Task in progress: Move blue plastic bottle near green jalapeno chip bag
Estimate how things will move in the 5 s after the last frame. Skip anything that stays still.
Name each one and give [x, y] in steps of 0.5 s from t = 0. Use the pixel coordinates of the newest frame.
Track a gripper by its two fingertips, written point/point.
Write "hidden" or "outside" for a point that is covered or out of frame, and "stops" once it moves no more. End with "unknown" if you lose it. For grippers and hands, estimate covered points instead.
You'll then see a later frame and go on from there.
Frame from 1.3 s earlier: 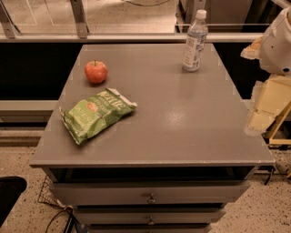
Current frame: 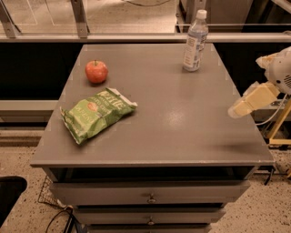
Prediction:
clear plastic bottle with white cap: [195, 42] [195, 42] [195, 42] [195, 42] [195, 42] [195, 42] [195, 42] [195, 42] [191, 40] [188, 40] [177, 43]
robot gripper: [231, 113]/[258, 61] [224, 97]/[259, 54] [216, 81]/[259, 46] [211, 70]/[259, 41] [208, 65]/[254, 39] [195, 55]/[237, 29] [188, 50]/[226, 25] [177, 50]/[211, 25] [167, 52]/[196, 26] [165, 51]/[192, 27] [168, 47]/[184, 31]

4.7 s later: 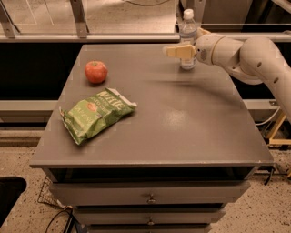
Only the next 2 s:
clear plastic bottle with white cap: [188, 40] [171, 44] [166, 44] [167, 42] hidden
robot gripper: [165, 51]/[191, 27] [170, 44]/[180, 33] [172, 42]/[176, 36] [172, 41]/[176, 36] [170, 40]/[174, 36]

